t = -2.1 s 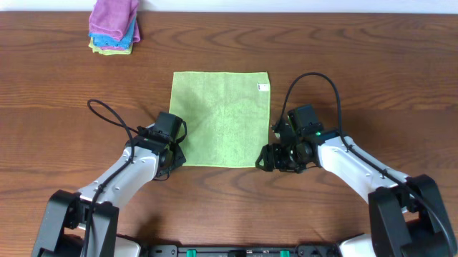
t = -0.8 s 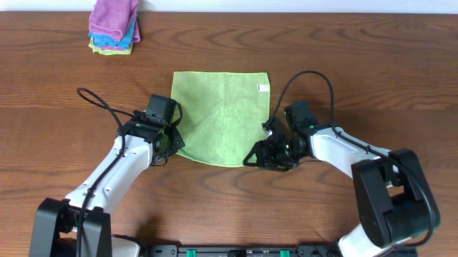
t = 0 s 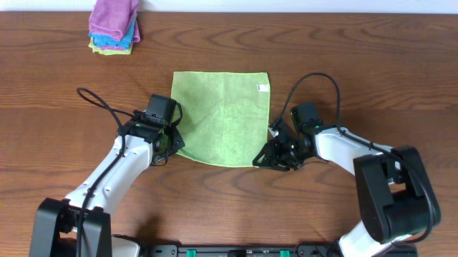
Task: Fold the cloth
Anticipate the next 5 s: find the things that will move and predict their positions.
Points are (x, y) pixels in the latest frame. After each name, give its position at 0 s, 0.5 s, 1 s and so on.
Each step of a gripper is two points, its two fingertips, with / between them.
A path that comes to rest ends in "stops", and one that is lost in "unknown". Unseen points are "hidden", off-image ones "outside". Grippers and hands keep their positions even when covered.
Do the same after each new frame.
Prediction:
light green cloth: (221, 118) (222, 118) (222, 111) (222, 103) (222, 98) (222, 93) stops
robot's left gripper: (169, 146)/(169, 146) (169, 144)/(170, 144) (167, 134)/(168, 133) (169, 124)/(170, 124) (170, 104)/(171, 104) (170, 74)/(171, 73) (174, 77)/(175, 77) (175, 65)/(175, 65) (175, 77)/(175, 77) (170, 80)/(170, 80) (170, 85)/(170, 85)
robot's right gripper: (255, 164)/(261, 166) (258, 166)/(258, 166) (263, 138)/(263, 138) (268, 131)/(268, 131) (266, 110)/(266, 110) (264, 83)/(264, 83) (268, 81)/(268, 81) (268, 74)/(268, 74) (271, 83)/(271, 83) (268, 94)/(268, 94) (268, 101)/(268, 101)

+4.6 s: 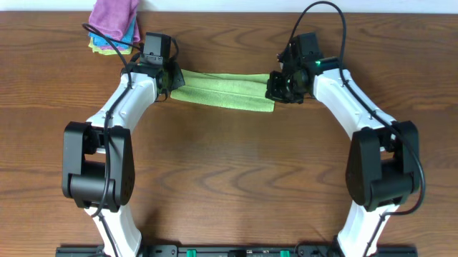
light green cloth: (223, 91) (223, 91) (223, 91) (224, 91) (225, 91) (225, 93) (224, 95) (224, 95) (224, 95) (226, 95) (244, 97)
robot's left gripper: (169, 79)/(170, 79) (169, 85)/(169, 85) (165, 78)/(166, 78) (166, 65)/(168, 64) (183, 80)/(183, 80) (183, 90)/(184, 90) (180, 102)/(180, 102) (180, 101)/(180, 101) (180, 101)/(181, 101) (180, 99)/(180, 99) (141, 65)/(142, 65)
robot's right gripper: (267, 96)/(267, 96) (268, 102)/(268, 102) (261, 99)/(274, 102) (279, 85)/(279, 85) (279, 85)/(279, 85) (279, 86)/(279, 86) (263, 82)/(291, 86) (265, 83)/(282, 91) (254, 84)/(268, 92) (258, 92)/(258, 92) (292, 89)/(292, 89)

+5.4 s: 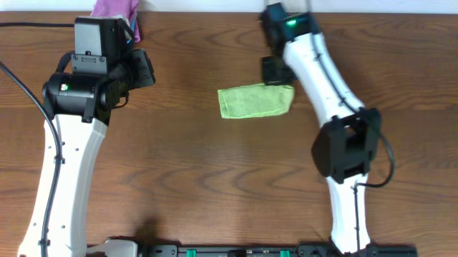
light green cloth: (256, 100) (248, 101) (246, 100) (245, 99) (244, 99) (244, 99) (244, 99) (244, 99) (244, 99) (242, 100) (240, 101)
robot's left gripper: (142, 64)/(142, 63) (144, 62)/(145, 62) (141, 62)/(142, 62) (139, 62)/(140, 62) (136, 64)/(146, 62) (178, 87)/(196, 79) (208, 104)/(221, 89) (212, 107)/(225, 92) (218, 107)/(231, 92) (221, 107)/(234, 93) (220, 110)/(233, 97)
robot's right gripper: (278, 83)/(278, 83) (252, 99)/(252, 99) (241, 98)/(241, 98) (220, 102)/(230, 99) (216, 93)/(228, 91) (261, 74)/(274, 72) (274, 78)/(274, 78) (273, 93)/(273, 93) (272, 92)/(272, 92) (264, 97)/(264, 97) (261, 98)/(261, 98)

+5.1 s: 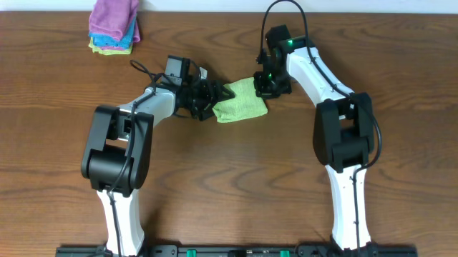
light green cloth: (240, 101) (239, 99) (186, 41) (137, 0) hidden hidden (116, 5) (111, 9) (107, 16) stops
robot's left gripper: (221, 110)/(234, 97) (226, 103)/(227, 103) (191, 18)/(192, 17) outside outside outside (107, 13)/outside (101, 24)/outside (79, 31)/outside (58, 59)/(83, 31) (62, 64)/(103, 49)
robot's right gripper: (260, 98)/(260, 98) (261, 100)/(261, 100) (278, 94)/(278, 94) (275, 92)/(275, 92) (274, 92)/(274, 92) (273, 92)/(273, 92) (273, 92)/(273, 92) (271, 92)/(271, 92) (268, 87)/(268, 87) (276, 67)/(293, 67) (302, 44)/(334, 36)

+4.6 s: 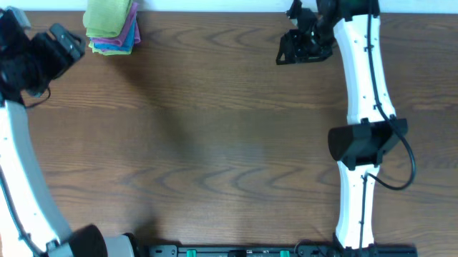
robot's left gripper: (54, 66)/(83, 41) (71, 68)/(114, 55) (108, 89)/(158, 90) (122, 101)/(170, 103) (118, 116)/(166, 115) (73, 115)/(127, 117) (85, 149)/(133, 153) (109, 156)/(149, 159) (117, 161)/(154, 163) (121, 164)/(156, 165) (121, 164)/(156, 165)
robot's right gripper: (278, 62)/(296, 61) (312, 47)/(348, 36) (346, 118)/(395, 103) (353, 149)/(409, 131) stops

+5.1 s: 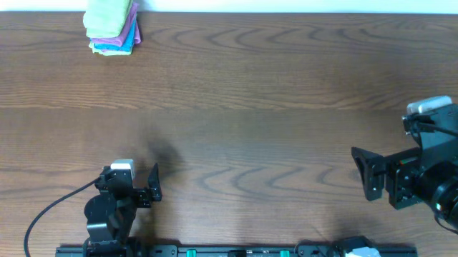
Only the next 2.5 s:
robot's right gripper: (353, 150)/(409, 132) (362, 150)/(421, 136) (333, 172)/(379, 164) (321, 176)/(360, 169) (315, 183)/(352, 177) (315, 182)/(352, 177)

